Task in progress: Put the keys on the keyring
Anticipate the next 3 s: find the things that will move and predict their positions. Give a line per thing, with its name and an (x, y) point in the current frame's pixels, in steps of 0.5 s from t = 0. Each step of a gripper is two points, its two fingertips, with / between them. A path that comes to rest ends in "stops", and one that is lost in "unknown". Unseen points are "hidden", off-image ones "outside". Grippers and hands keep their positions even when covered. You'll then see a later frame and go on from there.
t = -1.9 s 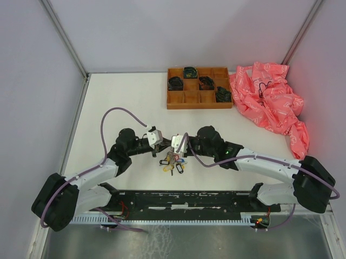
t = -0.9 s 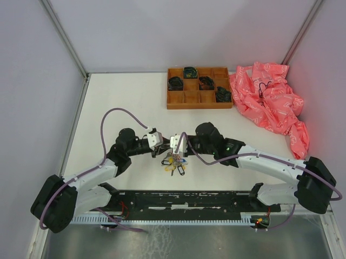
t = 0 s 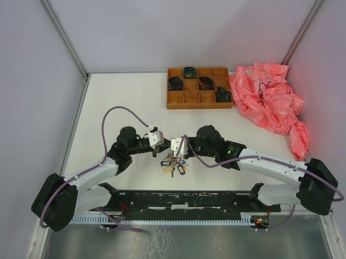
keyring with coloured tagged keys: (175, 160) (174, 159) (173, 154) (172, 150) (173, 144) stops
robot's left gripper: (175, 144)/(175, 144) (175, 141)/(175, 141) (172, 136)/(172, 136) (162, 126)/(162, 126) (148, 133)/(151, 133) (128, 132)/(143, 130) (126, 138)/(141, 135)
robot's right gripper: (179, 144)/(179, 144) (177, 144)/(177, 144) (179, 146)/(180, 141) (194, 143)/(209, 130) (205, 143)/(223, 136) (216, 139)/(236, 135) (222, 137)/(243, 134)

